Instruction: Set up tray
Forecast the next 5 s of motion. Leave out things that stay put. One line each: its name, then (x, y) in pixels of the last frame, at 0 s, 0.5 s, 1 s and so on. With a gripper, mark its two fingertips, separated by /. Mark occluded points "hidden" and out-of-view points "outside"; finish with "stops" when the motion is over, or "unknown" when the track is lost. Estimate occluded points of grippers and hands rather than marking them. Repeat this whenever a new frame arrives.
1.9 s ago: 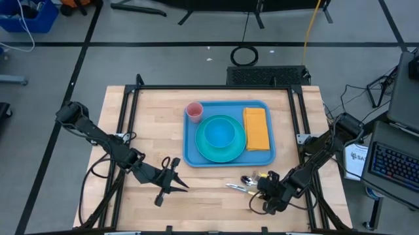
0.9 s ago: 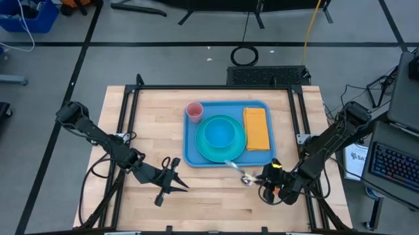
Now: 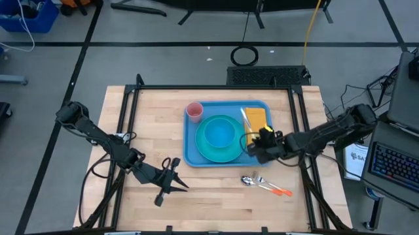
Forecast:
robot's right gripper: (253, 139)/(255, 138) (253, 137)/(255, 137) (251, 138)/(253, 138) (250, 138)/(252, 138) (248, 138)/(252, 138) (248, 139)/(251, 138) (248, 139)/(251, 139) (247, 140)/(251, 139) (246, 140)/(252, 139) (249, 142)/(255, 141) (244, 158)/(247, 153)

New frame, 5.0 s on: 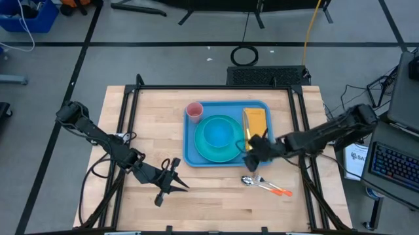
robot's right gripper: (244, 158)/(247, 153) (242, 181)/(243, 177) (248, 191)/(249, 188) (257, 194)/(257, 192) (262, 193)/(262, 191) (261, 192)/(262, 190) (262, 192)/(262, 190) (263, 190)/(263, 188) (262, 190)/(263, 189) (262, 190)/(262, 189) (260, 192)/(261, 192)

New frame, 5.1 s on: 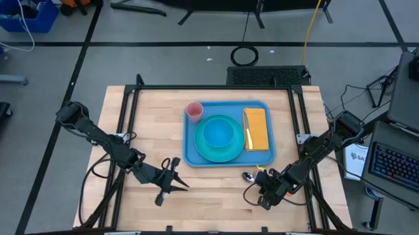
robot's right gripper: (260, 193)/(260, 193) (258, 193)/(259, 190) (250, 201)/(252, 196) (252, 196)/(255, 190) (258, 191)/(261, 186) (261, 190)/(264, 185) (261, 191)/(264, 186) (262, 191)/(265, 186) (263, 189)/(266, 184) (260, 191)/(263, 186) (260, 191)/(262, 185)

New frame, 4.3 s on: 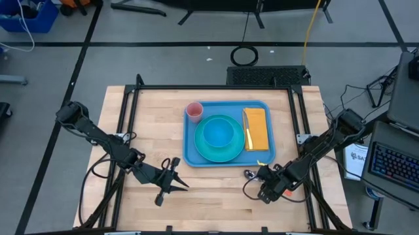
orange-handled spoon: (263, 183) (262, 183) (262, 183) (261, 183) (261, 183) (261, 184) (260, 184) (258, 185) (255, 184) (253, 183) (252, 178)
robot's right gripper: (262, 189)/(265, 184) (259, 192)/(262, 187) (260, 190)/(262, 185) (261, 189)/(264, 184) (260, 191)/(262, 186) (261, 189)/(263, 184) (260, 189)/(262, 185) (260, 187)/(260, 187) (256, 187)/(256, 187) (254, 185)/(254, 185) (251, 181)/(251, 181)

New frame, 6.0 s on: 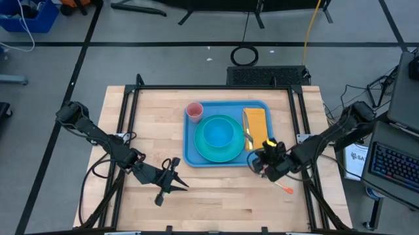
orange-handled spoon: (257, 151) (255, 138) (255, 132) (256, 129) (255, 129) (254, 129) (253, 129) (252, 129) (252, 130) stops
robot's right gripper: (256, 153)/(256, 153) (255, 140)/(255, 140) (255, 132)/(255, 132) (256, 130)/(256, 130) (256, 132)/(256, 132) (254, 133)/(254, 133) (253, 132)/(253, 132) (252, 132)/(252, 132) (252, 132)/(253, 132) (250, 130)/(251, 130) (248, 134)/(248, 134)

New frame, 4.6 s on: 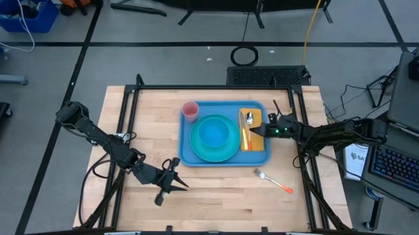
robot's right gripper: (250, 130)/(251, 131) (247, 134)/(248, 134) (247, 145)/(247, 145) (246, 157)/(246, 157) (253, 165)/(253, 165) (263, 178)/(263, 178) (270, 180)/(270, 180) (269, 182)/(271, 178) (271, 183)/(274, 179) (272, 181)/(273, 180) (268, 179)/(268, 179)

